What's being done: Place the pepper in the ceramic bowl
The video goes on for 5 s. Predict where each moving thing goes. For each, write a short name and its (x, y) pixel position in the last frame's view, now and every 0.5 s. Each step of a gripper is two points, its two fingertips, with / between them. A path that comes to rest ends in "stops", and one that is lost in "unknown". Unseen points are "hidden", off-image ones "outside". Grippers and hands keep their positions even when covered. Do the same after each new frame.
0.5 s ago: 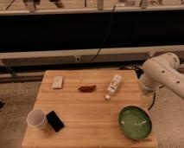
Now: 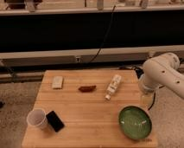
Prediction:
robot's right gripper: (142, 107)/(137, 86) (142, 107)/(137, 86) (142, 107)/(137, 86) (132, 103)/(127, 83) (123, 99)/(118, 80) (115, 95)/(110, 77) (110, 92)/(104, 75) (104, 92)/(98, 76) (100, 94)/(94, 78) (98, 95)/(92, 80) (95, 96)/(87, 82)

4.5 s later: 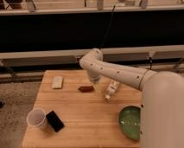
robot's right gripper: (98, 95)/(92, 80) (95, 96)/(87, 82) (93, 96)/(86, 83) (92, 96)/(84, 83) (92, 97)/(83, 84) (91, 97)/(82, 84) (91, 97)/(82, 84) stops

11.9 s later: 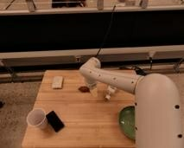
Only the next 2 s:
robot's right gripper: (94, 98)/(85, 85) (96, 97)/(89, 83) (93, 92)/(89, 84) (90, 88)/(89, 87) (90, 89)/(90, 88)

